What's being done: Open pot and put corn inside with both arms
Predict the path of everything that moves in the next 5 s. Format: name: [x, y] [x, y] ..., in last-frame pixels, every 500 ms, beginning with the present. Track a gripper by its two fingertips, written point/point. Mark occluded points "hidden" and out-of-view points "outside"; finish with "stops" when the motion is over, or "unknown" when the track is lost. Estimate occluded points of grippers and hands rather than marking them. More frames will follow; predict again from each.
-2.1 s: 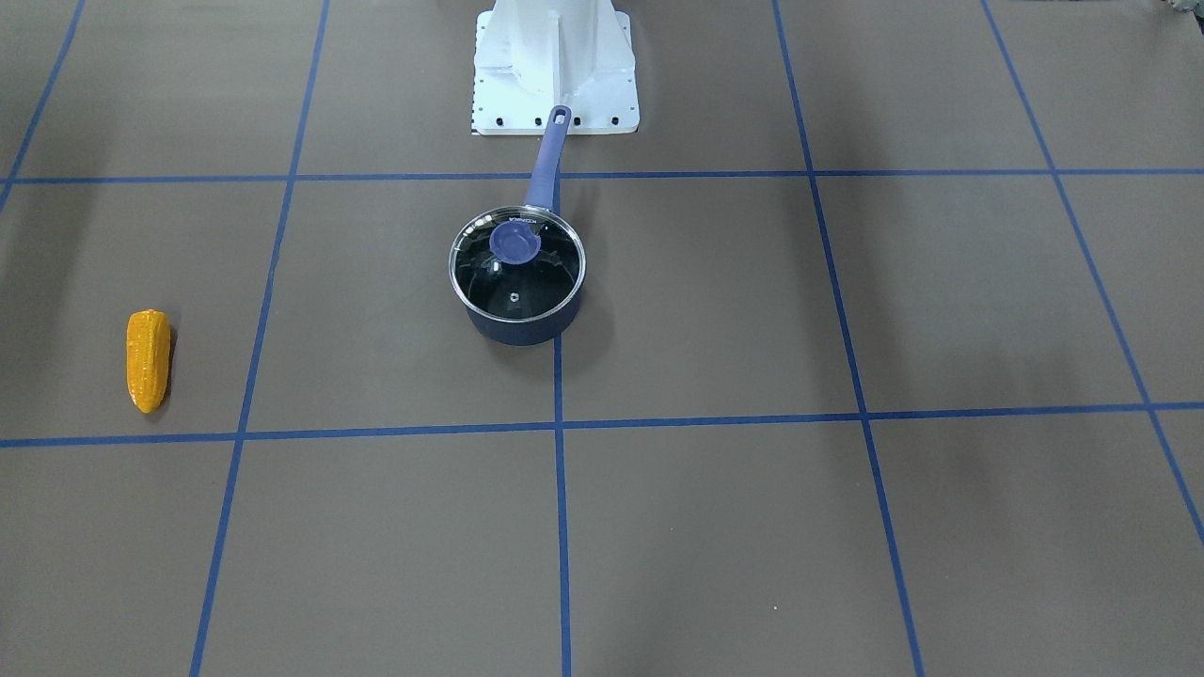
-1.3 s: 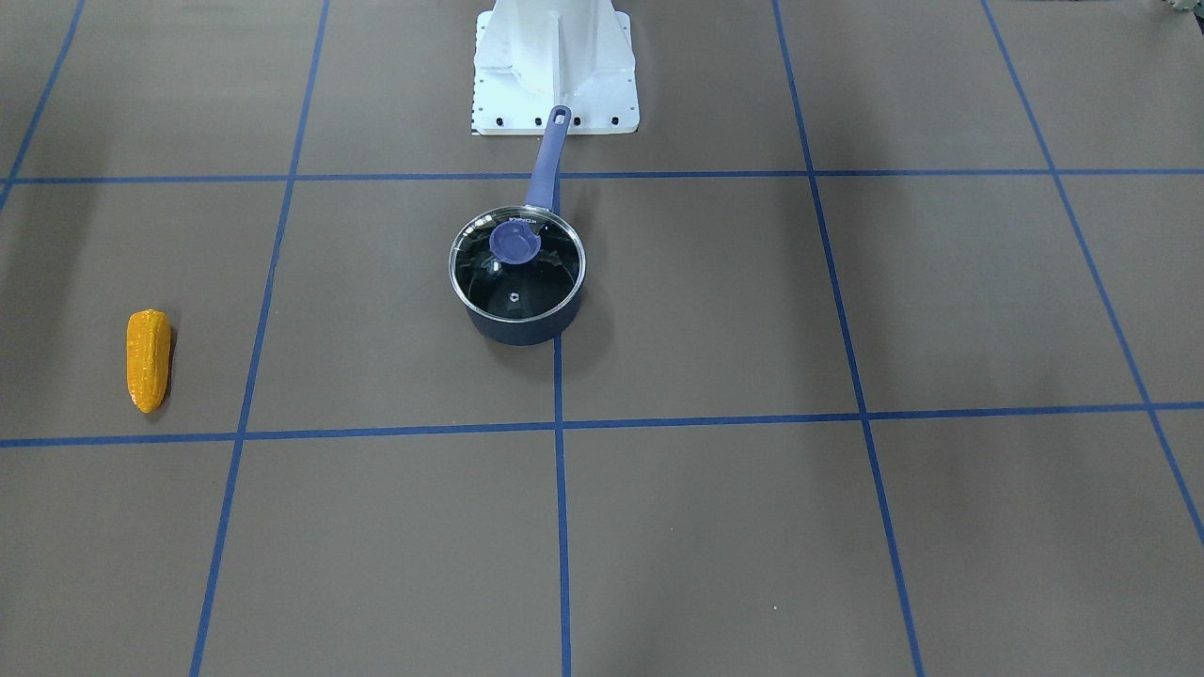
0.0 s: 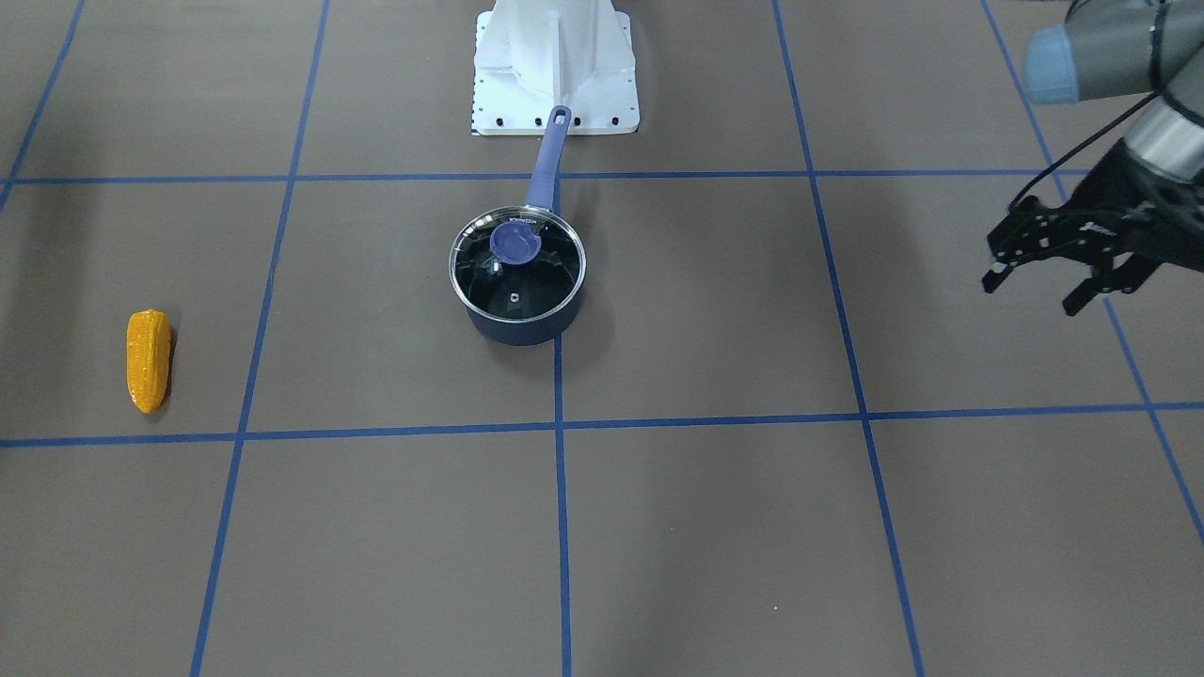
glass lid with blue knob: [517, 263] [517, 263] [517, 263] [517, 263] [517, 263] [517, 263] [516, 263] [529, 265] [578, 271] [673, 267] [836, 249]
robot's left gripper: [1060, 313]/[984, 291] [832, 294]/[756, 279] [622, 243]/[545, 238] [545, 233]/[472, 232] [544, 231]/[473, 231] [540, 241]/[470, 239] [546, 251]/[476, 249] [537, 256]/[488, 255] [563, 257]/[512, 254] [715, 262]/[664, 252] [884, 248]/[836, 231]

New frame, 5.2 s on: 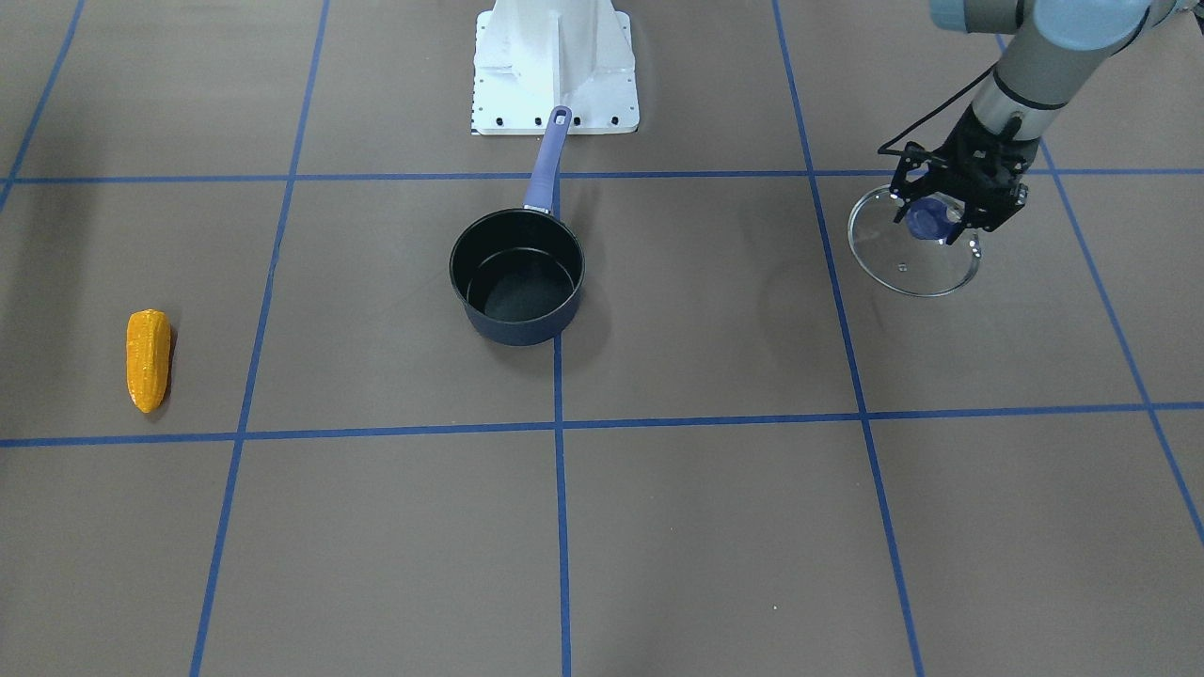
glass lid with blue knob: [914, 241] [933, 258] [951, 276] stops
yellow corn cob: [149, 359] [149, 359] [149, 359] [149, 359] [149, 359] [149, 359] [149, 359] [149, 359] [149, 360] [152, 362] [183, 365]
robot's left gripper: [942, 243]/[896, 224] [984, 267]/[943, 246] [988, 279]/[946, 258] [1019, 285]/[958, 257] [1168, 277]/[1094, 254] outside outside stops
robot's right gripper: outside outside outside outside outside outside outside [109, 334]/[29, 344] [170, 371]/[99, 383] [172, 379]/[123, 387] [192, 380]/[162, 387]

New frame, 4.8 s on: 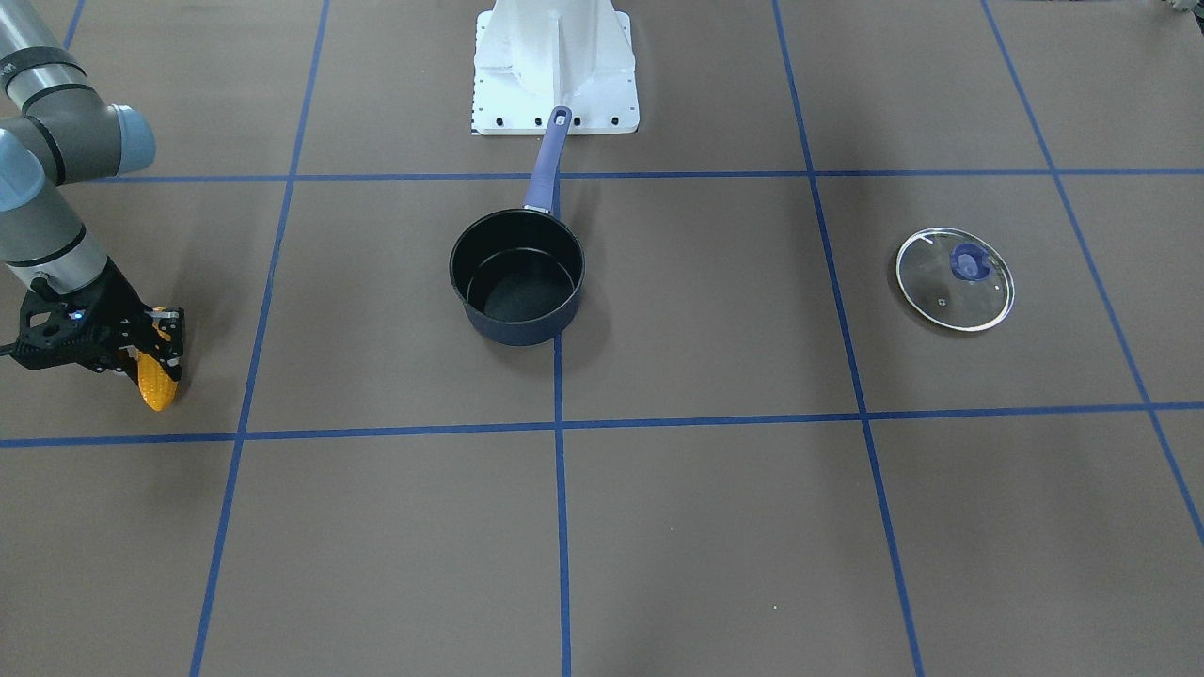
yellow corn cob: [154, 363] [242, 368] [417, 322] [471, 305] [502, 294] [533, 283] stops
robot's right gripper: [176, 380]/[146, 386] [257, 385]/[228, 393] [434, 342]/[406, 347] [529, 304]/[497, 308] [536, 301]/[471, 305] [397, 355]/[317, 364] [129, 376]/[33, 397] outside outside outside outside

